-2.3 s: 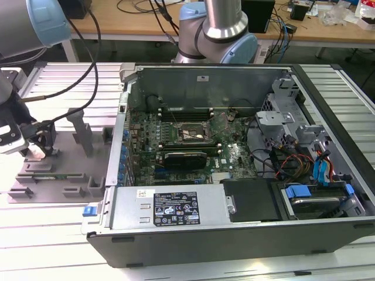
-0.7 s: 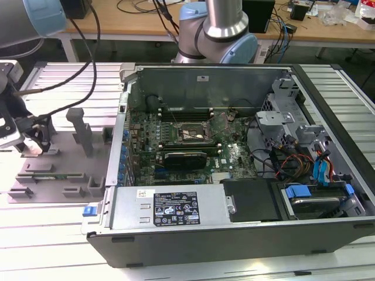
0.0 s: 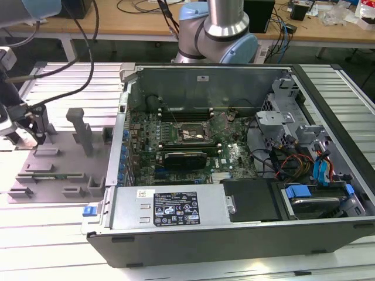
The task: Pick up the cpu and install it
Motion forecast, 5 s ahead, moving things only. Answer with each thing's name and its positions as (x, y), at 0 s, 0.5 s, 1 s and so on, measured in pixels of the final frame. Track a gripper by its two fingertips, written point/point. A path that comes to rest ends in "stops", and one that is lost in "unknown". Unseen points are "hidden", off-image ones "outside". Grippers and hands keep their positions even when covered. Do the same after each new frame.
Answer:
silver square CPU: (26, 141) (21, 133) (16, 126) (10, 118) (6, 108) (2, 98) (0, 92) (1, 92) (8, 92) (16, 92) (25, 93)
gripper: (44, 144)/(23, 144) (40, 138)/(18, 138) (35, 130)/(13, 130) (30, 121)/(6, 121) (22, 108)/outside (18, 100)/outside (17, 98)/outside (20, 98)/outside (26, 98)/(0, 98) (38, 98)/(13, 98) (45, 98)/(20, 98)

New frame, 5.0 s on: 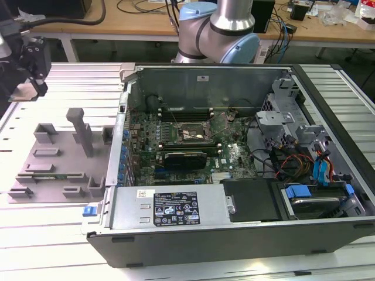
silver square CPU: (25, 93) (29, 92) (34, 92) (42, 92) (50, 92) (58, 92) (66, 92) (74, 92) (84, 92) (97, 92) (115, 92)
gripper: (45, 98)/(20, 98) (50, 98)/(24, 98) (55, 98)/(29, 98) (61, 98)/(35, 98) (69, 97)/(43, 98) (77, 97)/(52, 98) (84, 97)/(59, 98) (94, 97)/(69, 97) (102, 97)/(77, 97) (117, 97)/(92, 97) (135, 96)/(110, 97)

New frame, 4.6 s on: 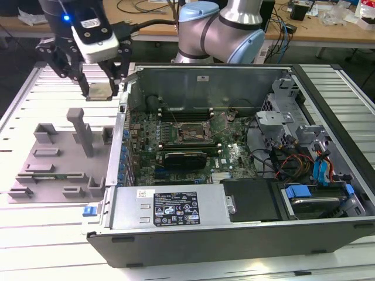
silver square CPU: (100, 92) (118, 92) (138, 92) (159, 92) (174, 91) (186, 91) (197, 91) (197, 95) (196, 99) (196, 103) (196, 106)
gripper: (119, 97)/(94, 97) (137, 96)/(113, 97) (155, 96)/(131, 97) (174, 96)/(151, 96) (191, 95)/(167, 96) (205, 95)/(182, 96) (208, 95)/(185, 96) (208, 99)/(185, 99) (207, 104)/(185, 105) (206, 107)/(184, 108) (206, 110)/(185, 110)

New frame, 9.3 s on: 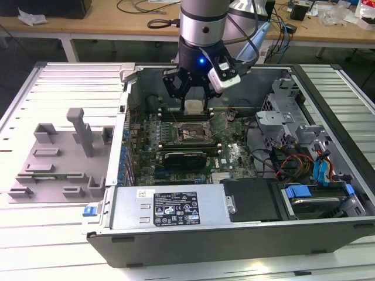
gripper: (203, 110)/(184, 110) (202, 112)/(184, 112) (202, 112)/(184, 112) (202, 112)/(184, 112) (202, 112)/(184, 112) (203, 112)/(184, 112) (203, 113)/(185, 111) (204, 114)/(186, 111) (204, 115)/(186, 110) stops

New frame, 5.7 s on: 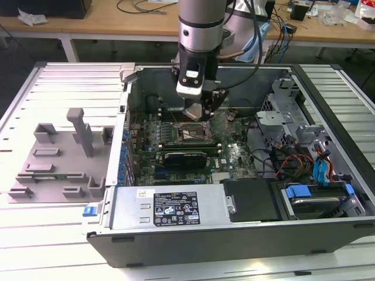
silver square CPU: (194, 112) (194, 112) (195, 113) (195, 114) (196, 115) (196, 116) (196, 117) (196, 118) (196, 119) stops
gripper: (204, 119)/(190, 110) (203, 120)/(192, 109) (203, 121)/(193, 110) (202, 122)/(194, 110) (201, 123)/(196, 110) (199, 125)/(197, 111) (200, 126)/(197, 113) (199, 127)/(197, 114) (199, 128)/(197, 115) (198, 131)/(196, 118) (198, 131)/(195, 119)

